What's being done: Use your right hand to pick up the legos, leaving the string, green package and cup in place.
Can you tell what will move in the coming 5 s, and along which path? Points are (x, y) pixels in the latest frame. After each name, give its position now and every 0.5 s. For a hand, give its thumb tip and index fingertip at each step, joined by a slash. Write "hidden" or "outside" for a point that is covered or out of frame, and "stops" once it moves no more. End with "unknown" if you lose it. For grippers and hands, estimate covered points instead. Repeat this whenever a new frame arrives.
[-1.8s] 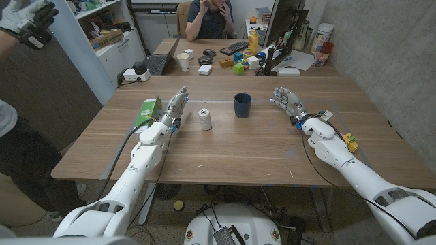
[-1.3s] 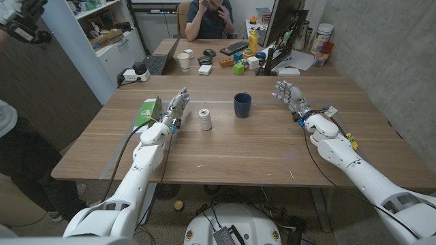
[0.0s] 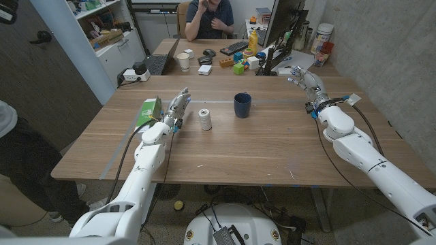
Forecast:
right robot hand: (289, 80)/(292, 67) (298, 74)/(301, 61) (307, 69)/(311, 56) (320, 60)/(324, 51) (336, 50)/(340, 49) (349, 49)/(355, 50) (358, 51)/(366, 52) (358, 59)/(368, 60) (351, 66)/(365, 65) (343, 71)/(360, 68) (339, 78)/(356, 72)

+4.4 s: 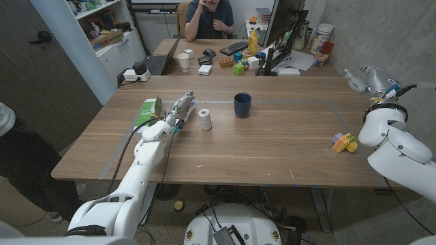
right robot hand: (345, 70)/(361, 67) (339, 76)/(356, 70) (339, 86)/(356, 79) (338, 95)/(356, 87) (338, 104)/(357, 94) (339, 110)/(357, 100) (339, 116)/(357, 105) (338, 121)/(357, 110) (337, 126)/(358, 115) (335, 130)/(357, 119) (333, 134)/(356, 123)
gloved human hand: outside outside (1, 11)/(16, 1) (2, 20)/(25, 6) (4, 32)/(34, 17) (6, 41)/(41, 27) (7, 48)/(48, 34) (7, 53)/(50, 39) (8, 56)/(49, 43) (10, 60)/(49, 47) (12, 63)/(51, 51)

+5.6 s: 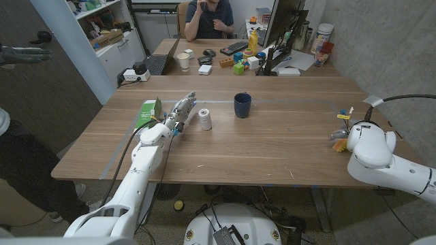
yellow, orange and purple lego assembly: (345, 142) (344, 143) (344, 143) (343, 144) (341, 143) (340, 142) (339, 140) (339, 134) (339, 127) (341, 120) (342, 112)
right robot hand: (330, 138)/(355, 128) (332, 141)/(354, 132) (334, 143)/(352, 135) (334, 143)/(350, 137) (334, 143)/(348, 138) (332, 142)/(347, 137) (331, 139)/(346, 134) (332, 133)/(346, 129) (332, 126)/(346, 122) (333, 118)/(348, 114) (334, 111)/(349, 107)
gloved human hand: (15, 67)/(52, 56) (18, 69)/(52, 59) (20, 70)/(51, 64) (21, 71)/(48, 70) (24, 69)/(43, 71) (23, 65)/(39, 67) (17, 61)/(33, 62) (8, 49)/(22, 51) (0, 33)/(9, 35) (0, 28)/(7, 30) (0, 23)/(5, 25)
bare human hand on the left: (202, 3)/(206, 1) (202, 3)/(206, 1) (202, 3)/(206, 1) (202, 3)/(206, 1) (202, 3)/(206, 1) (202, 3)/(206, 1) (202, 3)/(206, 1) (202, 3)/(206, 1) (202, 3)/(205, 1) (199, 3)/(200, 0) (196, 2)/(196, 0)
bare human hand on the right: (217, 20)/(214, 21) (217, 20)/(214, 21) (217, 20)/(214, 21) (217, 20)/(214, 21) (217, 20)/(214, 21) (217, 20)/(214, 21) (217, 20)/(214, 21) (217, 19)/(214, 21) (218, 20)/(215, 21) (219, 28)/(218, 30) (220, 36)/(221, 38)

